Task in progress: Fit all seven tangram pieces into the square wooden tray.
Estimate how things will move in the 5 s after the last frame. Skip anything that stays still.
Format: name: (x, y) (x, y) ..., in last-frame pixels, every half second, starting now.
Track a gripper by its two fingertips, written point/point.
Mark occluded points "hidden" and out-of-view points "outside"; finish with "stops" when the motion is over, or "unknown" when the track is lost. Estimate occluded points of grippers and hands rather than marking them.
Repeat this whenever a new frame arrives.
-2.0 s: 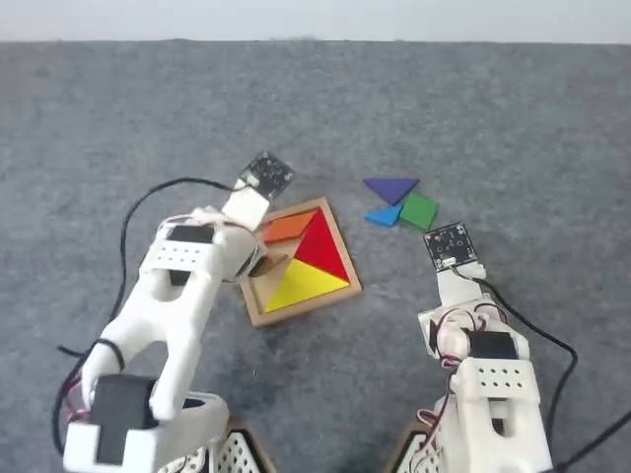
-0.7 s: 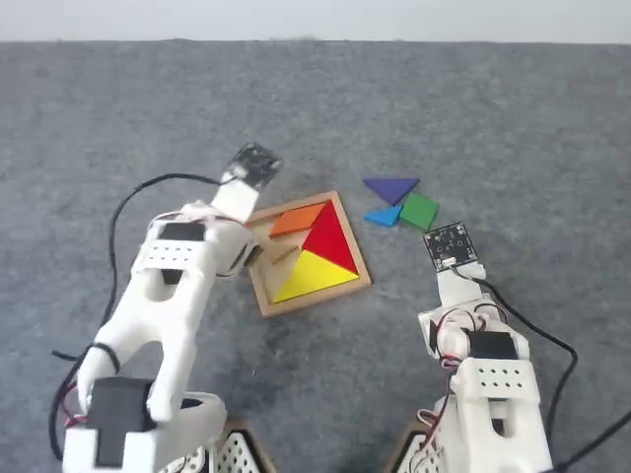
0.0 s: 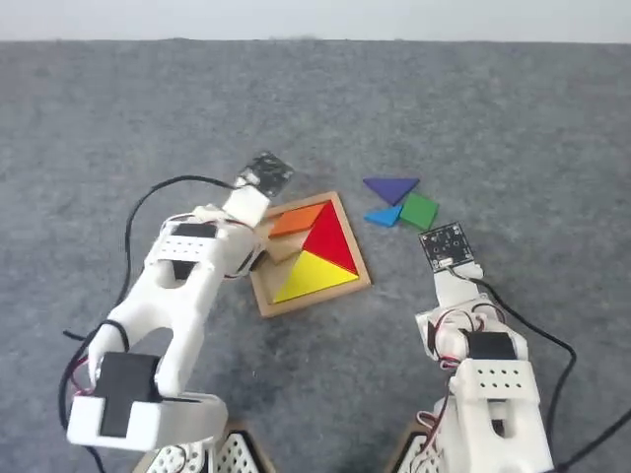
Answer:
square wooden tray: (302, 252) (317, 250) stops
large red triangle: (330, 241) (347, 238) stops
large yellow triangle: (312, 276) (328, 274) stops
orange parallelogram: (297, 220) (313, 218) (311, 219) (311, 219) (311, 219) (312, 220) stops
small tan triangle: (280, 252) (299, 249) (298, 253) (299, 254) (300, 253) (298, 249) (297, 246) (301, 244) (312, 238) stops
left gripper: (247, 256)/(255, 262) (270, 259)/(278, 265) (264, 263)/(272, 269) (276, 276)/(284, 282) (285, 269)/(293, 275) (296, 248)/(304, 254) (281, 244)/(289, 250) (258, 250)/(266, 256) (251, 246)/(259, 252) (233, 263)/(242, 267) (222, 279)/(231, 282)
right gripper: (442, 288)/(451, 285) (442, 288)/(451, 285) (441, 288)/(450, 285) (441, 288)/(450, 285) (441, 288)/(450, 285) (441, 288)/(450, 285) (441, 288)/(450, 285) (441, 288)/(450, 285) (441, 288)/(450, 285) (441, 287)/(450, 284) (442, 265)/(452, 262)

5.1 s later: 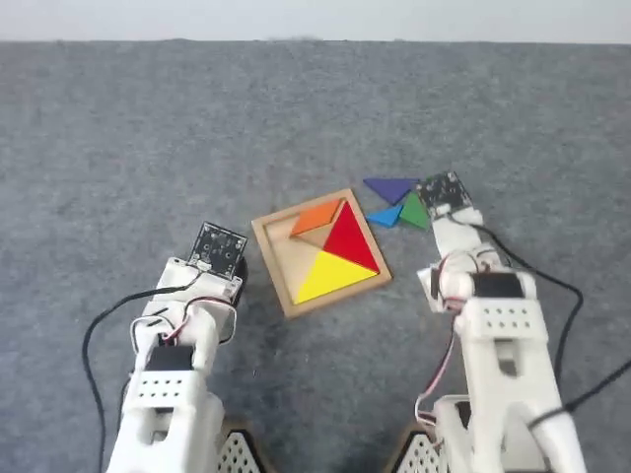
green square: (419, 211) hidden (419, 211) hidden (416, 210) hidden hidden hidden hidden hidden (298, 255)
right gripper: (443, 258)/(453, 255) (400, 219)/(413, 210) (410, 223)/(427, 193) (410, 227)/(428, 194) (409, 224)/(425, 196) (349, 232)/(365, 205) (303, 252)/(319, 226) (290, 265)/(306, 240) (300, 258)/(316, 236) (318, 243)/(332, 226) (336, 228)/(349, 216)

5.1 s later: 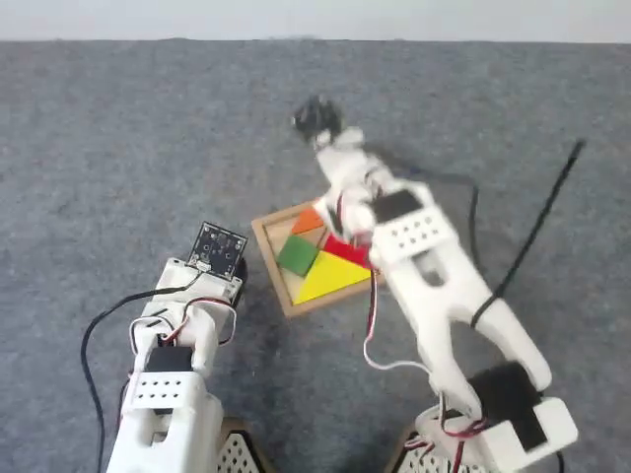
square wooden tray: (319, 251) (319, 251) (318, 252) (307, 260) stops
large red triangle: (349, 240) (349, 240) (348, 241) (334, 244) stops
large yellow triangle: (331, 276) (331, 276) (329, 277) (320, 283) stops
orange parallelogram: (315, 217) (315, 217) hidden hidden hidden (303, 225) stops
small tan triangle: (317, 236) hidden hidden hidden hidden (300, 245) stops
green square: (298, 255) (297, 255) (295, 258) (286, 272) stops
right gripper: (339, 225)/(352, 214) (315, 243)/(323, 236) (305, 250)/(312, 243) (287, 262)/(294, 255) (296, 252)/(303, 245) (305, 242)/(312, 236) (300, 256)/(306, 249) (316, 251)/(323, 244) (366, 223)/(375, 217) (380, 212)/(396, 210) (383, 206)/(407, 210)

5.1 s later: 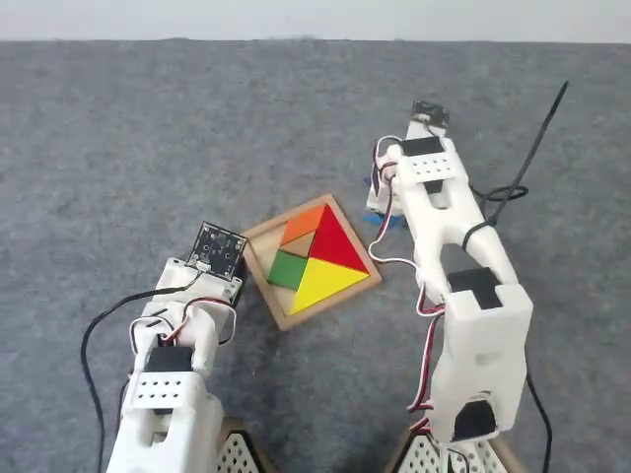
small blue triangle: (385, 218) (385, 217) (385, 216) (389, 213) (401, 209) (412, 206) (415, 204) hidden (427, 203) (425, 208) (423, 218)
right gripper: (384, 205)/(409, 210) (376, 204)/(404, 213) (370, 200)/(398, 212) (376, 197)/(402, 211) (389, 195)/(412, 213) (400, 194)/(421, 212) (404, 198)/(428, 198) (419, 211)/(431, 192) (425, 217)/(432, 191) (422, 218)/(430, 196) (417, 222)/(429, 204)

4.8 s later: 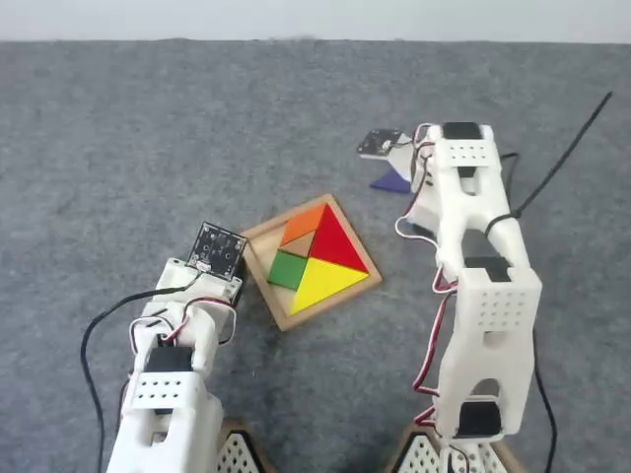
small blue triangle: (423, 213) (423, 225) (422, 222) (420, 218) (418, 215) (417, 214) (392, 216) (332, 214) hidden hidden hidden
left gripper: (222, 280)/(231, 283) (222, 280)/(231, 283) (222, 280)/(231, 283) (222, 280)/(231, 283) (222, 280)/(231, 283) (222, 280)/(231, 283) (204, 281)/(213, 283) (122, 290)/(131, 290) (102, 303)/(112, 301) stops
right gripper: (419, 219)/(428, 200) (414, 226)/(430, 211) (412, 222)/(431, 212) (409, 216)/(430, 212) (408, 211)/(429, 213) (406, 210)/(428, 213) (382, 213)/(403, 212) (321, 217)/(342, 208) (288, 232)/(297, 215) (279, 248)/(276, 228) (285, 262)/(277, 242)

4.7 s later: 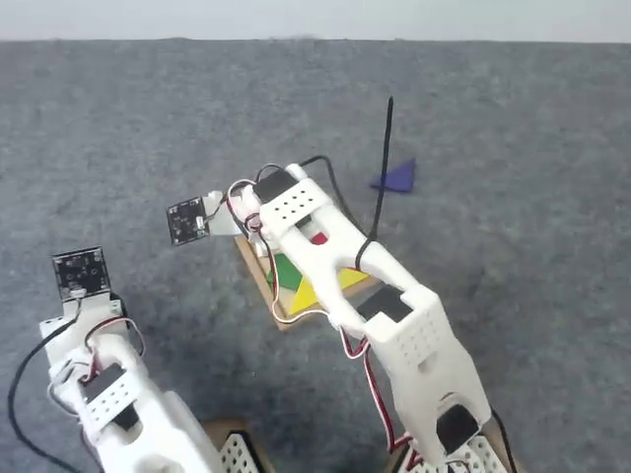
large red triangle: (334, 244) (335, 245) (335, 245) (335, 245) hidden (336, 246) (330, 251) (329, 254) stops
large yellow triangle: (322, 282) (323, 282) (324, 283) (324, 284) (329, 286) hidden (314, 290) stops
small blue triangle: hidden hidden hidden hidden (313, 298) hidden (279, 294) stops
right gripper: (280, 254)/(274, 234) (288, 268)/(280, 248) (296, 281)/(285, 263) (304, 295)/(291, 278) (320, 292)/(299, 283) (306, 287)/(284, 289) (290, 288)/(267, 287) (287, 286)/(262, 283) (304, 282)/(284, 276) (348, 275)/(347, 262) (392, 268)/(409, 249)

